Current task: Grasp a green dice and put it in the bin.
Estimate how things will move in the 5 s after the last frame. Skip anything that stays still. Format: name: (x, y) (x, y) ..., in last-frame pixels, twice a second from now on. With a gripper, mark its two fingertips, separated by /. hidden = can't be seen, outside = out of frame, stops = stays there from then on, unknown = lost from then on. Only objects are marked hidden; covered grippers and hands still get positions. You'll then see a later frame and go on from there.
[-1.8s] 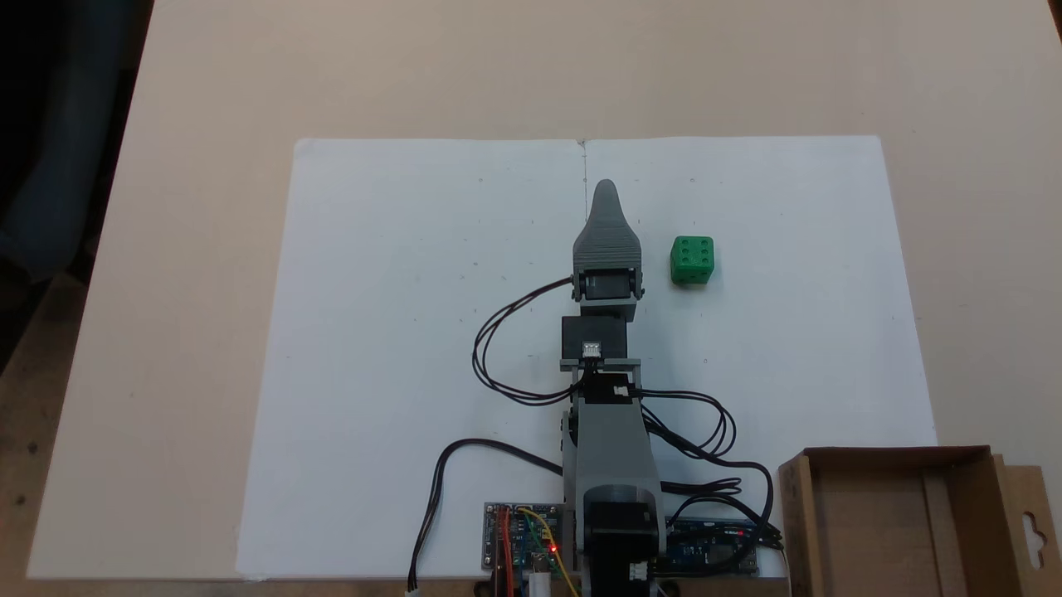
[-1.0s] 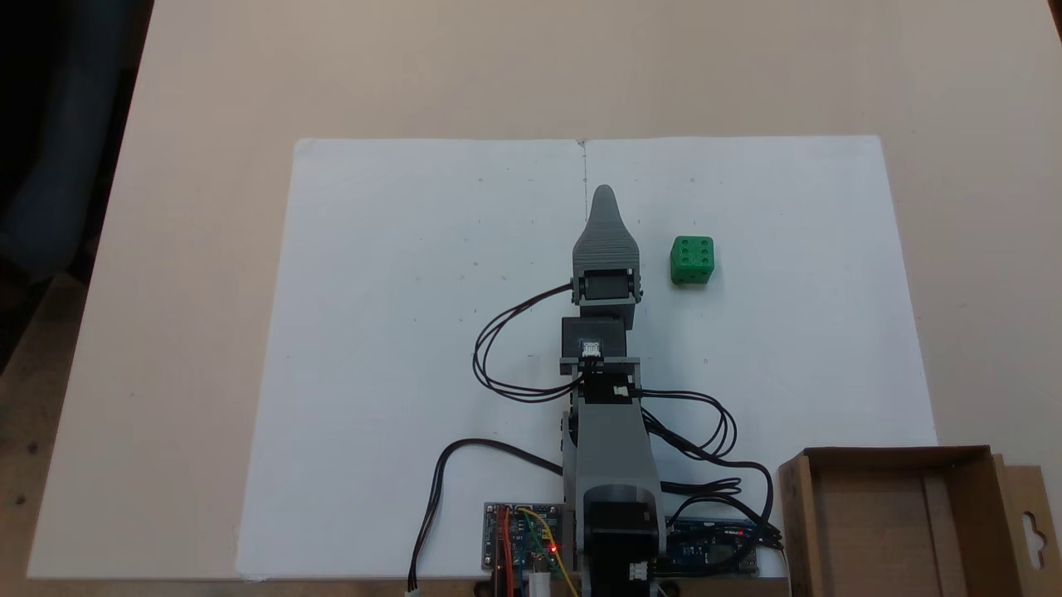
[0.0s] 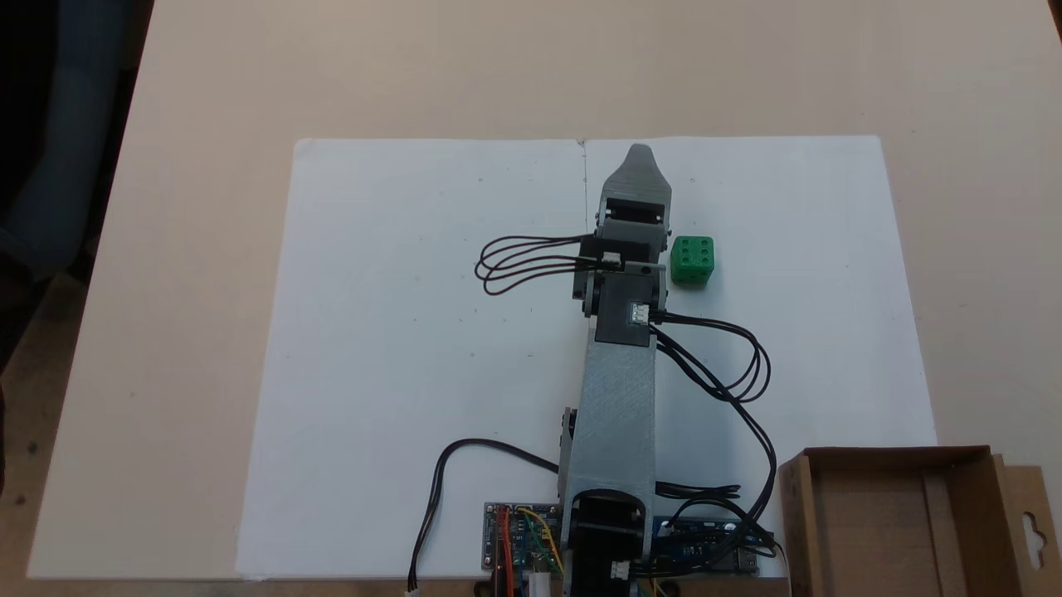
gripper: (641, 67)/(632, 117) (743, 143)/(710, 200) (772, 198)/(718, 236) (762, 157)/(712, 197) (743, 145)/(699, 188) (736, 137)/(697, 184) (749, 164)/(709, 206) (744, 150)/(705, 193) (741, 160)/(703, 201) (752, 168)/(712, 205) (735, 186)/(715, 204)

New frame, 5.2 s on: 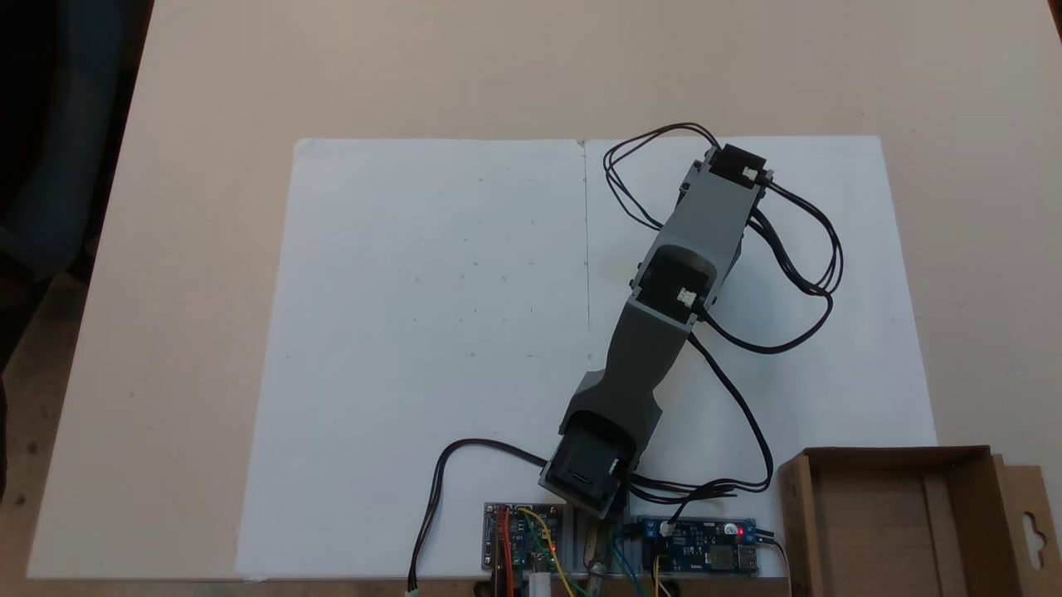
green dice: hidden hidden hidden (889, 483) (926, 552) stops
gripper: (738, 179)/(718, 198) (962, 126)/(924, 145) outside outside/(1019, 490) outside/(1019, 477) outside outside/(849, 54) (643, 41)/(631, 95) (616, 100)/(607, 138) (610, 159)/(602, 185) (601, 186)/(591, 195)

